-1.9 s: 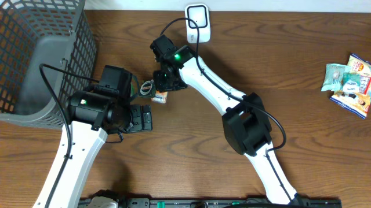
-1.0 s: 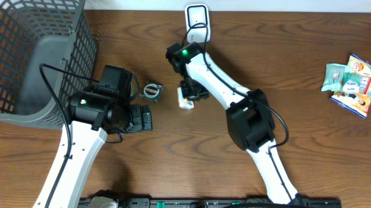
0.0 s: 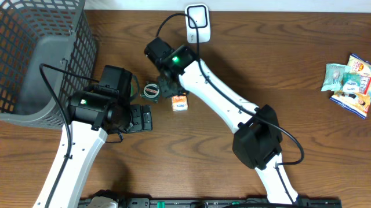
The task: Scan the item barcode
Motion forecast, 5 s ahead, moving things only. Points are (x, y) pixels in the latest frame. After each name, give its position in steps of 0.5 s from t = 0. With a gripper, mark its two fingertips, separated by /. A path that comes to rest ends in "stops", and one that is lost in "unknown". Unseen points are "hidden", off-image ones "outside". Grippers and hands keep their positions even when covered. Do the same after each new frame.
small orange tissue packet: (179, 100) (179, 100) (179, 100) (179, 100) (179, 100) (181, 100) (187, 97) (196, 94) (202, 99) (207, 103) (207, 103)
robot's right gripper: (169, 91)/(180, 88) (161, 101)/(180, 94) (158, 101)/(181, 93) (163, 101)/(175, 96) (164, 101)/(175, 97) (176, 103)/(182, 101) (186, 98)/(186, 98) (192, 99)/(192, 99) (221, 101)/(229, 104) (200, 93)/(222, 91) (191, 100)/(214, 94)

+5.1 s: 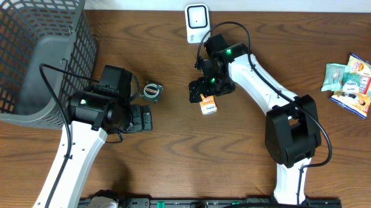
small orange tissue packet: (207, 103) (207, 103) (207, 103) (207, 103) (206, 105) (203, 105) (194, 99) (199, 87) (208, 81) (211, 78) (211, 78)
robot's right gripper: (191, 100)/(214, 94) (190, 97)/(213, 91) (201, 90)/(220, 87) (203, 100)/(217, 99) (204, 108)/(209, 108) (203, 107)/(204, 107) (196, 100)/(196, 100) (200, 90)/(200, 90) (212, 81)/(212, 81) stops

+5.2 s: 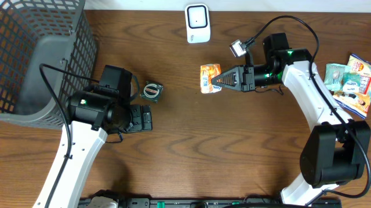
small orange tissue packet: (210, 79) (210, 80) (210, 81) (206, 42) hidden hidden hidden (304, 38) (335, 51) (359, 66) (365, 78)
robot's right gripper: (212, 81)/(212, 81) (204, 88)/(204, 88) (214, 88)/(214, 88) (206, 27)/(206, 27) (211, 11)/(211, 11) (199, 12)/(199, 12) (204, 11)/(204, 11) (280, 20)/(280, 20) (345, 51)/(345, 51) outside (369, 76)/outside

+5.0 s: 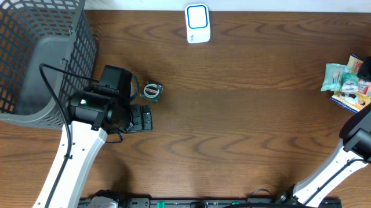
robot's right gripper: (369, 76)/outside (365, 67)/outside (301, 19)/(312, 24) (182, 51)/(193, 52) (152, 84)/(162, 86) (155, 94)/(166, 96) (187, 94)/(193, 95) (161, 79)/(181, 79) (135, 72)/(161, 69) (136, 80)/(162, 75) (140, 83)/(165, 83)

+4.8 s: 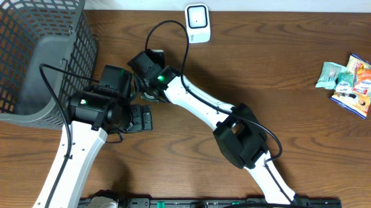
dark green box with round white label: (152, 92) hidden (170, 94) (190, 80) (211, 97) (218, 104) (218, 104) (218, 104) (218, 104) (218, 105) (215, 105)
robot's right gripper: (141, 80)/(166, 79) (144, 90)/(166, 89) (171, 93)/(186, 92) (181, 80)/(195, 78) (204, 101)/(214, 96) (214, 101)/(233, 95) (197, 96)/(222, 99) (199, 89)/(224, 101) (205, 98)/(226, 113) (208, 104)/(226, 113) (204, 102)/(221, 99)

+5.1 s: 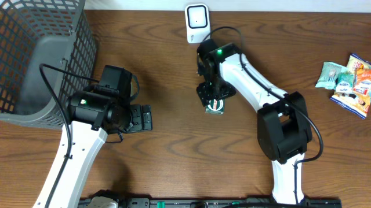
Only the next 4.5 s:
dark green box with round white label: (214, 105) (214, 105) (215, 105) (209, 96) (203, 91) (201, 95) stops
robot's right gripper: (204, 104)/(221, 98) (207, 96)/(234, 100) (208, 105)/(224, 108) (201, 97)/(213, 90) (203, 101)/(214, 87) (192, 90)/(218, 87) (192, 83)/(216, 94) (195, 90)/(215, 100) (199, 97)/(212, 102) (193, 94)/(205, 102)

